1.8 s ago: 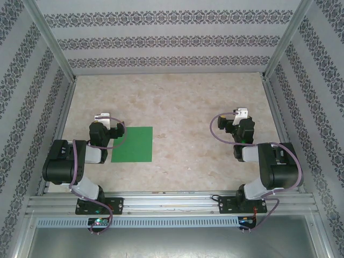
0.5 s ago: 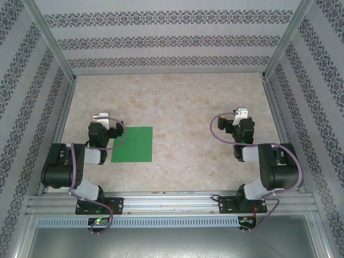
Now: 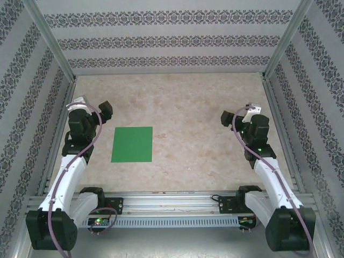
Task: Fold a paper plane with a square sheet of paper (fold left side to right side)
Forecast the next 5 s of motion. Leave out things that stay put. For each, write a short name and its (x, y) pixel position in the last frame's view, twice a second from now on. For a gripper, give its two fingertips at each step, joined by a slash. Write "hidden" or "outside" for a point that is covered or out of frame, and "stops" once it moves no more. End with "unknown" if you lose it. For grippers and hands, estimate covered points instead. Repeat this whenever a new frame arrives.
green square paper: (132, 145) (132, 145) (132, 145) (136, 145) (154, 148) (168, 150) stops
robot's left gripper: (87, 110)/(106, 103) (119, 144)/(132, 136) (131, 147)/(145, 140) (138, 149)/(153, 142) (156, 155)/(171, 148) (171, 154)/(185, 147) (164, 144)/(180, 139) (147, 155)/(163, 150) (153, 161)/(168, 155) stops
robot's right gripper: (226, 111)/(244, 115) (209, 139)/(222, 145) (203, 145)/(218, 150) (206, 143)/(222, 148) (209, 144)/(226, 149) (210, 145)/(227, 149) (207, 142)/(225, 145) (185, 139)/(203, 138) (172, 139)/(189, 136) (171, 141)/(188, 138) (169, 148)/(180, 145)

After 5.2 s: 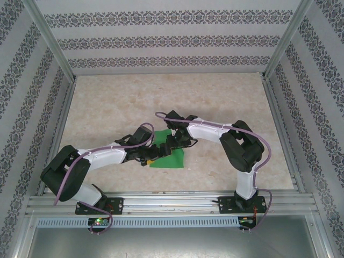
green square paper: (167, 149) (169, 146) (179, 134) (182, 130) (179, 132) (176, 133) (173, 141) (170, 149) (169, 152) (171, 152) (175, 151)
robot's left gripper: (155, 160)/(170, 154) (150, 152)/(165, 146) (143, 138)/(154, 136) (152, 131)/(159, 134) (159, 132)/(161, 134) (159, 131)/(159, 131) (156, 147)/(156, 147) (153, 152)/(153, 152) (153, 150)/(154, 150) (158, 148)/(164, 146) (170, 149)/(176, 148)
robot's right gripper: (171, 148)/(178, 147) (173, 145)/(176, 145) (178, 132)/(180, 132) (182, 134)/(182, 133) (178, 136)/(179, 135) (183, 131)/(190, 128) (193, 133)/(204, 134) (190, 148)/(191, 149) (188, 152)/(188, 152) stops

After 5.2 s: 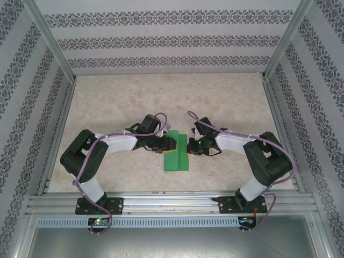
robot's left gripper: (173, 150)/(177, 149) (178, 149)/(179, 149) (180, 148)/(180, 148) (181, 149)/(181, 149) (180, 150)/(181, 150) (172, 144)/(179, 143) (165, 150)/(174, 150) (169, 152)/(177, 152) stops
robot's right gripper: (188, 152)/(188, 152) (188, 152)/(188, 152) (191, 144)/(195, 146) (185, 143)/(189, 145) (181, 148)/(183, 148) (183, 148)/(183, 149) (185, 149)/(185, 149) (185, 150)/(185, 150) (187, 147)/(191, 149) (200, 141)/(206, 143) (201, 141)/(207, 144)

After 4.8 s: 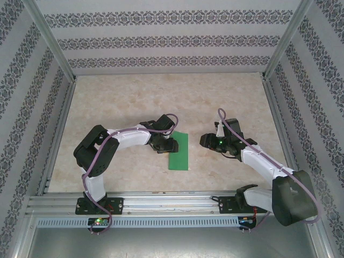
robot's left gripper: (169, 152)/(176, 152) (169, 152)/(176, 152) (169, 152)/(176, 152) (169, 152)/(176, 152) (169, 152)/(176, 152) (169, 152)/(176, 152) (167, 151)/(175, 151) (172, 142)/(176, 142) (177, 151)/(178, 151) (172, 154)/(173, 154) (167, 153)/(168, 153)
robot's right gripper: (201, 141)/(207, 144) (201, 142)/(207, 144) (201, 142)/(207, 144) (200, 143)/(206, 145) (187, 152)/(188, 152) (183, 154)/(184, 154) stops

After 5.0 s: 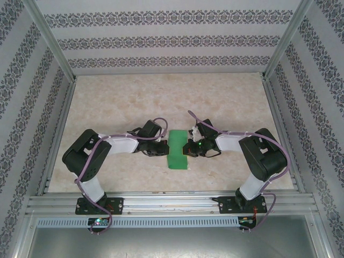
robot's left gripper: (168, 153)/(168, 153) (164, 149)/(165, 149) (174, 153)/(174, 153) (174, 154)/(174, 154) (174, 154)/(174, 154) (174, 154)/(174, 154) (173, 155)/(173, 155) (169, 166)/(170, 166) (165, 174)/(165, 174) (168, 156)/(169, 156) (172, 159)/(172, 159)
robot's right gripper: (183, 154)/(184, 154) (183, 154)/(184, 154) (183, 154)/(184, 154) (183, 154)/(184, 154) (181, 146)/(181, 146) (175, 145)/(175, 145) stops

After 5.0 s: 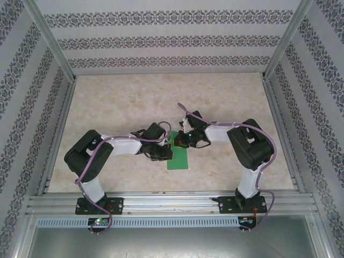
robot's left gripper: (172, 159)/(172, 159) (172, 159)/(172, 159) (174, 159)/(174, 159) (173, 159)/(173, 159) (174, 153)/(174, 153) (173, 153)/(173, 153) (171, 147)/(171, 147) (169, 140)/(169, 140) (163, 135)/(163, 135) (172, 140)/(173, 139) (173, 138)/(173, 138)
robot's right gripper: (175, 145)/(175, 145) (176, 143)/(177, 144) (181, 161)/(181, 161) (180, 164)/(180, 164) (180, 164)/(180, 164) (180, 165)/(180, 165) (179, 164)/(180, 164) stops

